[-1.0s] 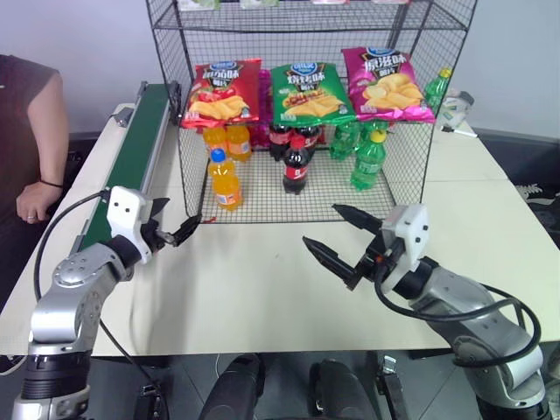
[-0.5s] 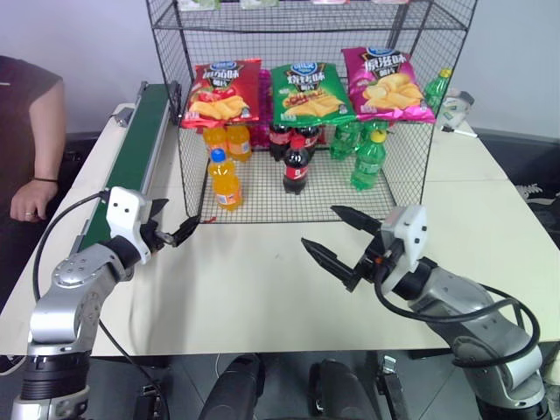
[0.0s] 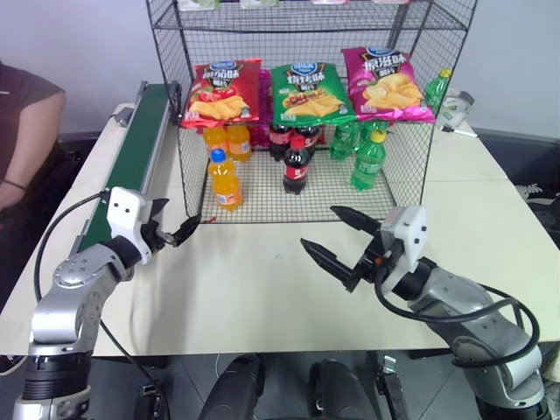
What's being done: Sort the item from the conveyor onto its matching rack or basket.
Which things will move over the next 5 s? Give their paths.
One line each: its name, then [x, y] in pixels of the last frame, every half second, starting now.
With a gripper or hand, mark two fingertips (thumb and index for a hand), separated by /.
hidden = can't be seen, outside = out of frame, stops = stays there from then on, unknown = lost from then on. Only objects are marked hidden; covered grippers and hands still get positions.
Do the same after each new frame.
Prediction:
orange soda bottle with blue cap: [225, 181] [225, 181] [225, 181] [150, 121] [105, 81] [134, 80] [134, 91] [128, 104] [120, 120] [111, 139] [101, 158]
left gripper: [169, 199]/[201, 214] [167, 197]/[200, 213] [165, 196]/[198, 211] [164, 196]/[197, 210] [85, 189]/[132, 193] [57, 197]/[108, 194] [50, 199]/[99, 194] [53, 199]/[105, 195] [54, 199]/[108, 195] [55, 198]/[107, 194] [53, 197]/[105, 191]
right gripper: [300, 239]/[330, 207] [299, 240]/[328, 207] [298, 242]/[326, 210] [298, 244]/[326, 212] [296, 245]/[323, 213] [291, 247]/[318, 213] [291, 247]/[318, 213] [291, 246]/[318, 213] [291, 247]/[318, 213] [292, 251]/[318, 217] [292, 252]/[318, 219]
human hand: outside [123, 166]/[140, 174] [213, 157]/[227, 150] [101, 82]/[130, 72] [78, 54]/[100, 53] [102, 53]/[120, 51] [68, 72]/[83, 71] [28, 163]/[32, 170] [11, 201]/[13, 211] [7, 204]/[13, 213] [12, 199]/[14, 211]

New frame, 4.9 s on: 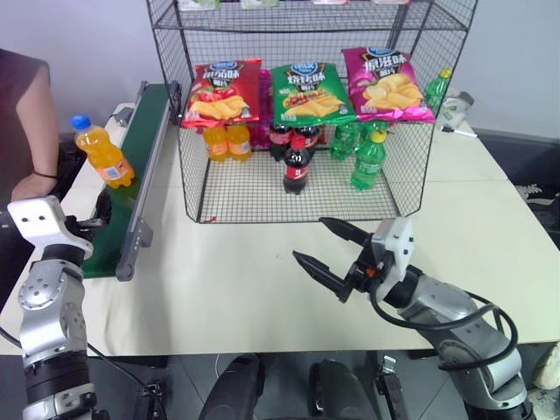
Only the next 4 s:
orange soda bottle with blue cap: [103, 154] [93, 176] [83, 197] [134, 173] [202, 166] [220, 176] [225, 181] stops
left gripper: [53, 197]/[105, 192] [53, 196]/[105, 190] [56, 195]/[96, 189] [113, 164]/[149, 162] [186, 158]/[218, 159] [206, 166]/[233, 166] [208, 167]/[241, 166] [200, 171]/[238, 174] [199, 176]/[233, 186]
right gripper: [292, 252]/[318, 219] [291, 252]/[317, 219] [291, 251]/[317, 218] [291, 251]/[317, 216] [293, 249]/[320, 216] [295, 248]/[324, 215] [293, 241]/[323, 208] [291, 236]/[320, 204] [291, 236]/[319, 205]

